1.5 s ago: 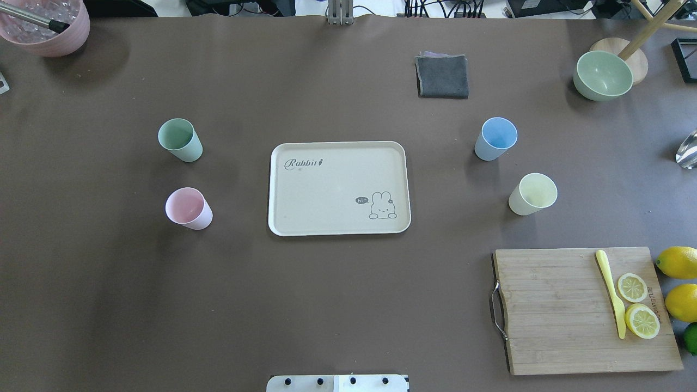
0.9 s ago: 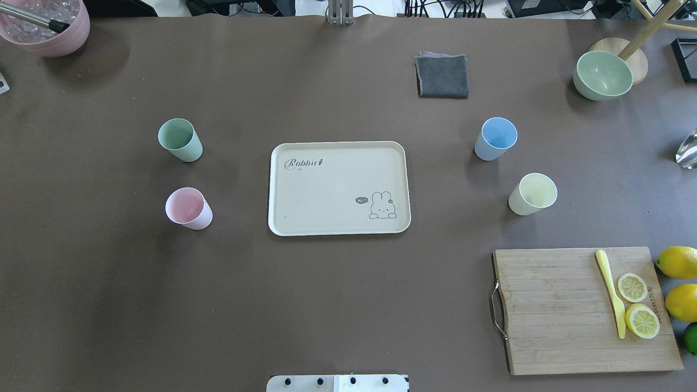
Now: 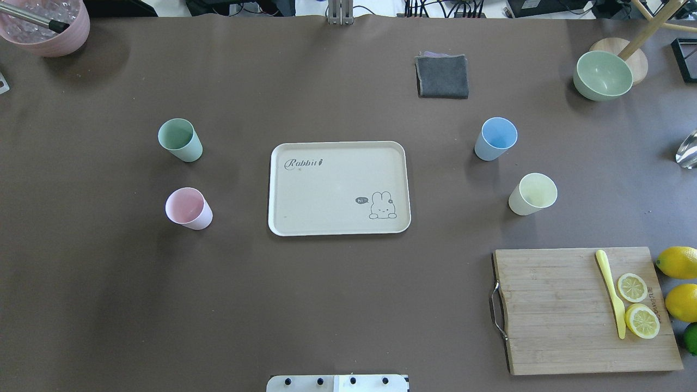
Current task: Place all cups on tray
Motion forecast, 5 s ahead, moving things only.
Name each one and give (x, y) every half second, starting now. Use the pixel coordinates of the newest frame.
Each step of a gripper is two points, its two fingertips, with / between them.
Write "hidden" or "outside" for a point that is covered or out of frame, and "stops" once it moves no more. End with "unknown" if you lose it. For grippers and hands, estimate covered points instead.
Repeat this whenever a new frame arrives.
pale yellow cup: (534, 194) (534, 194) (534, 194) (534, 194) (534, 194) (534, 194) (534, 194) (532, 194) (528, 193) (514, 185) (484, 173)
robot's left gripper: outside outside outside outside outside outside outside outside outside outside outside/(30, 116)
robot's right gripper: outside outside outside (639, 119)/(682, 116) (575, 143)/(614, 141) (558, 177)/(594, 176) (544, 181)/(581, 180) (537, 193)/(571, 193) (541, 193)/(546, 193) (530, 188)/(531, 188) (501, 174)/(502, 175)

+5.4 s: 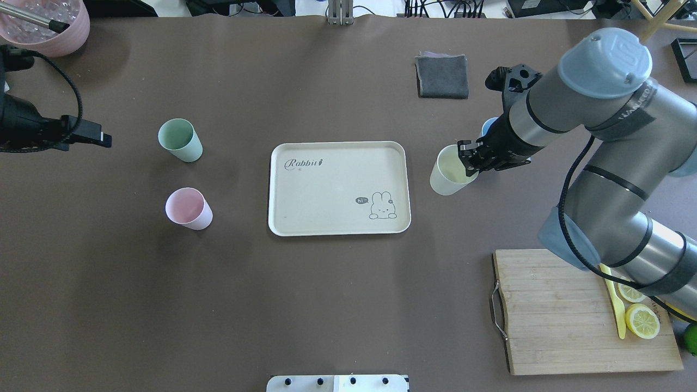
pale yellow cup: (454, 170) (412, 180) (385, 181) (379, 188) (382, 191) stops
pink cup: (190, 208) (190, 208) (190, 208) (190, 208) (190, 208) (190, 208) (190, 208) (191, 207) (195, 196) (222, 174) (280, 170)
robot's left gripper: (69, 145)/(109, 142) (100, 160)/(139, 160) (105, 164)/(145, 165) (106, 165)/(146, 166) (110, 169)/(150, 170) (130, 191)/(170, 193) (145, 199)/(182, 202) (170, 203)/(181, 204) (175, 194)/(177, 194) (202, 162)/(204, 162) (260, 166)/(261, 166)
robot's right gripper: (471, 170)/(472, 170) (427, 179)/(429, 179) (402, 180)/(403, 180) (397, 187)/(398, 187) (394, 189)/(402, 189) (388, 162)/(425, 167) (397, 140)/(439, 147) (410, 126)/(453, 134) (419, 116)/(462, 125) (442, 108)/(485, 116) (482, 98)/(525, 102)

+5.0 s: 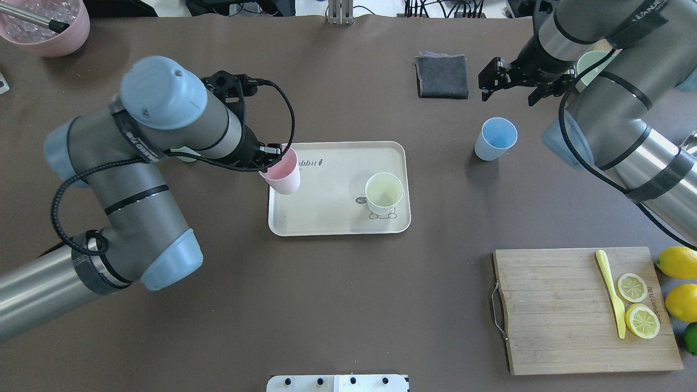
pink cup: (281, 170) (298, 190) (299, 199) stops
blue cup: (495, 138) (495, 138) (495, 138) (495, 138) (494, 138) (489, 134) (470, 123) (434, 119) (399, 131) (379, 141) (376, 144)
robot's left gripper: (260, 166)/(262, 166) (281, 189)/(283, 189) (282, 195)/(284, 195) (264, 186)/(301, 186) (255, 172)/(297, 171) (248, 162)/(291, 160) (208, 124)/(253, 121) (151, 90)/(197, 94) (118, 76)/(162, 86) (101, 79)/(144, 91) (106, 92)/(147, 103)
robot's right gripper: (483, 98)/(526, 102) (509, 89)/(552, 92) (518, 93)/(561, 95) (511, 114)/(551, 115) (501, 129)/(538, 129) (501, 135)/(511, 135) (492, 123)/(494, 123) (446, 118)/(448, 118) (408, 133)/(410, 133) (397, 139)/(398, 140) (383, 133)/(398, 135)

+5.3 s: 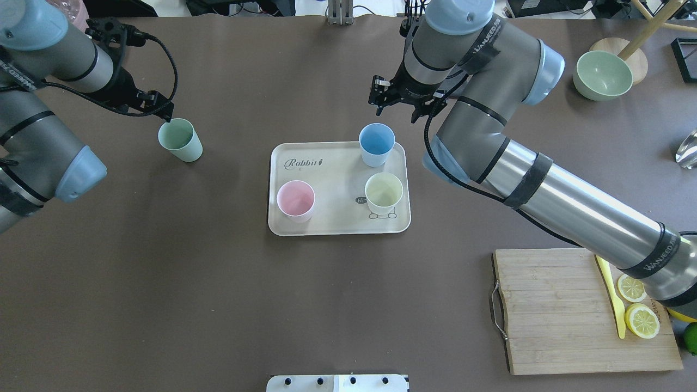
green cup: (181, 140) (181, 140) (181, 138) (193, 118) (237, 104) (285, 130) (295, 149) stops
robot's left gripper: (129, 111)/(169, 119) (147, 126)/(182, 133) (163, 132)/(171, 133) (172, 110)/(173, 110) (225, 99)/(227, 99) (270, 129)/(271, 129) (282, 148)/(284, 148) (261, 140)/(288, 140) (179, 84)/(225, 86) (7, 11)/(60, 26) outside
robot's right gripper: (382, 112)/(413, 118) (393, 83)/(433, 94) (406, 63)/(446, 76) (430, 51)/(473, 63) (494, 55)/(538, 62) (546, 58)/(590, 61) (563, 63)/(607, 65) (575, 70)/(619, 72) (632, 109)/(676, 109) outside outside

